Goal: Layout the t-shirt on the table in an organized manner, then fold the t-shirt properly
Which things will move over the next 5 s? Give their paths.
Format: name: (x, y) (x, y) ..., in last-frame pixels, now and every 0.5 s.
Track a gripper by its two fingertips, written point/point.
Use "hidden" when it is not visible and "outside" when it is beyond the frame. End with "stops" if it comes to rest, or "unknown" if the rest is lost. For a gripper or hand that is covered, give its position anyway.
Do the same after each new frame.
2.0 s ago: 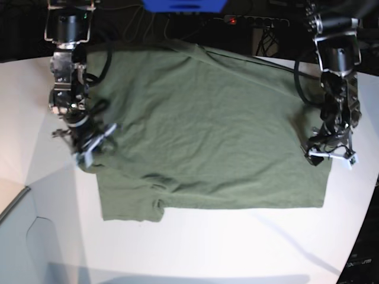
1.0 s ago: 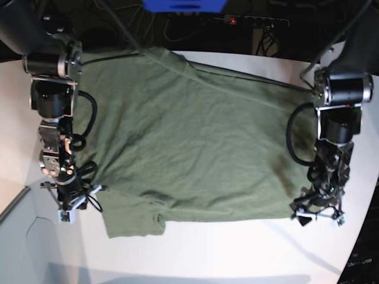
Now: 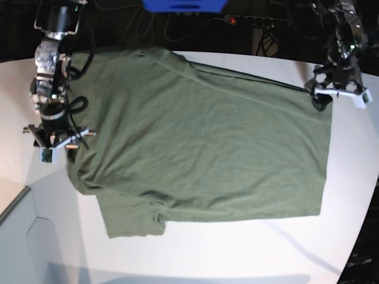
robot's left gripper: (337, 91)/(320, 106) (331, 92)/(315, 107) (326, 93)/(316, 102) (321, 98)/(321, 98) (327, 102)/(326, 103) (326, 81)/(325, 82) (320, 67)/(320, 67) (328, 82)/(327, 82) (325, 75)/(324, 76) stops
robot's right gripper: (74, 160)/(59, 159) (78, 132)/(63, 131) (78, 128)/(63, 127) (78, 128)/(63, 127) (71, 116)/(55, 115) (76, 79)/(54, 79) (73, 91)/(64, 90) (69, 121)/(59, 120) (66, 90)/(52, 89) (89, 71)/(67, 72) (92, 60)/(70, 60)

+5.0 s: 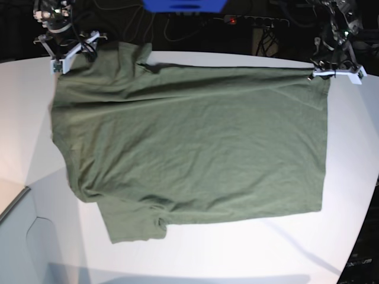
green t-shirt: (188, 142) (188, 142) (189, 140) (190, 138) (193, 149) (195, 157) (196, 160) (197, 163) stops
robot's left gripper: (325, 75)/(324, 76) (325, 75)/(324, 76) (336, 82)/(336, 83) (343, 66)/(342, 67) (348, 77)/(348, 78) (355, 116)/(355, 117) (347, 125)/(347, 126) (342, 142)/(342, 143) (344, 124)/(330, 147) (341, 98)/(327, 120) (332, 106)/(317, 123)
robot's right gripper: (91, 60)/(69, 60) (96, 66)/(83, 67) (62, 77)/(61, 77) (55, 83)/(54, 83) (62, 114)/(61, 114) (73, 149)/(72, 149) (88, 169)/(87, 169) (93, 170)/(93, 170) (89, 164)/(70, 166) (73, 148)/(54, 149) (76, 127)/(57, 128)

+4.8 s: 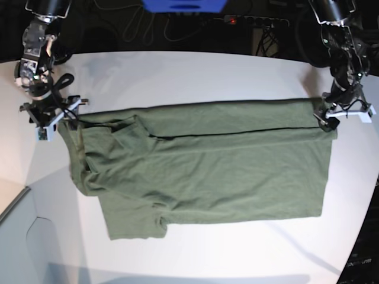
green t-shirt: (198, 165) (198, 165) (197, 166) (196, 164) (193, 159) (193, 167) (194, 177) (193, 155) (193, 134) (192, 125) (192, 122)
robot's left gripper: (337, 102)/(321, 123) (323, 112)/(321, 114) (324, 111)/(323, 112) (324, 111)/(323, 112) (324, 111)/(323, 112) (333, 123)/(332, 124) (337, 168)/(336, 169) (332, 120)/(331, 121) (332, 98)/(331, 99) (332, 87)/(331, 88) (330, 85)/(329, 86)
robot's right gripper: (75, 129)/(57, 130) (74, 129)/(57, 129) (63, 143)/(45, 143) (67, 130)/(50, 130) (67, 127)/(62, 126) (52, 150)/(50, 151) (45, 180)/(43, 180) (60, 117)/(58, 117) (63, 75)/(60, 76) (63, 69)/(61, 70) (66, 69)/(64, 69)

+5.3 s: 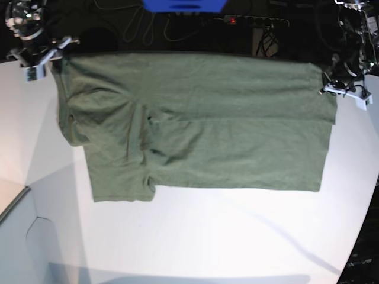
green t-shirt: (192, 122) (192, 122) (192, 122) (192, 122) (192, 122) (192, 122) (193, 119) (194, 114) (195, 108) (196, 100) (199, 93)
robot's left gripper: (329, 85)/(328, 86) (337, 91)/(320, 100) (359, 130)/(345, 145) (352, 153)/(338, 168) (330, 163)/(312, 172) (316, 168)/(315, 169) (315, 167)/(314, 168) (328, 168)/(326, 169) (325, 159)/(324, 160) (327, 138)/(326, 138) (340, 126)/(338, 126)
robot's right gripper: (60, 72)/(46, 74) (48, 111)/(29, 111) (86, 180)/(69, 179) (99, 177)/(83, 175) (104, 172)/(95, 172) (100, 171)/(99, 171) (94, 185)/(93, 185) (79, 187)/(78, 188) (81, 155)/(80, 155) (85, 123)/(84, 124) (89, 103)/(88, 104)

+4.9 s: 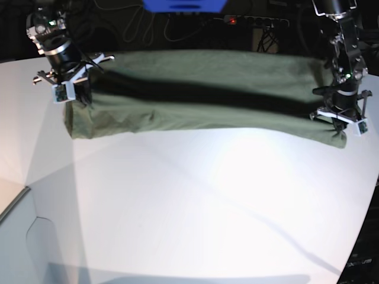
green t-shirt: (198, 93) (199, 91) (201, 88) (200, 88) (200, 94) (201, 104) (198, 107) (195, 109) stops
robot's left gripper: (341, 128)/(339, 128) (336, 116)/(335, 117) (344, 107)/(343, 107) (340, 106)/(339, 107) (332, 97)/(331, 97) (330, 119)/(328, 120) (321, 137)/(319, 139) (342, 136)/(329, 146) (339, 148)/(326, 158) (329, 141)/(318, 148) (332, 158)/(331, 158)
robot's right gripper: (89, 103)/(88, 103) (90, 94)/(89, 95) (94, 85)/(93, 85) (95, 86)/(94, 87) (102, 87)/(101, 87) (102, 96)/(101, 96) (94, 108)/(93, 108) (94, 110)/(93, 110) (94, 112)/(93, 112) stops

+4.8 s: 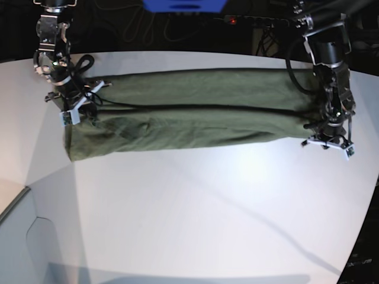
green t-shirt: (195, 110) (200, 113) (204, 118) (204, 123) (201, 120) (198, 117) (198, 116) (194, 115) stops
robot's left gripper: (325, 144)/(324, 144) (336, 173)/(335, 173) (334, 201)/(333, 201) (322, 209)/(321, 210) (348, 179)/(347, 180) (346, 132)/(346, 132) (338, 126)/(337, 126) (338, 122)/(332, 127) (343, 114)/(325, 128) (341, 104)/(323, 118) (327, 112)/(318, 117)
robot's right gripper: (94, 113)/(93, 113) (94, 117)/(93, 117) (94, 118)/(93, 118) (93, 119)/(92, 120) (93, 119)/(92, 119) (95, 119)/(94, 119) (94, 119)/(93, 119) (85, 115)/(84, 115) (87, 105)/(86, 105) (88, 109)/(87, 109) (88, 109)/(87, 109)

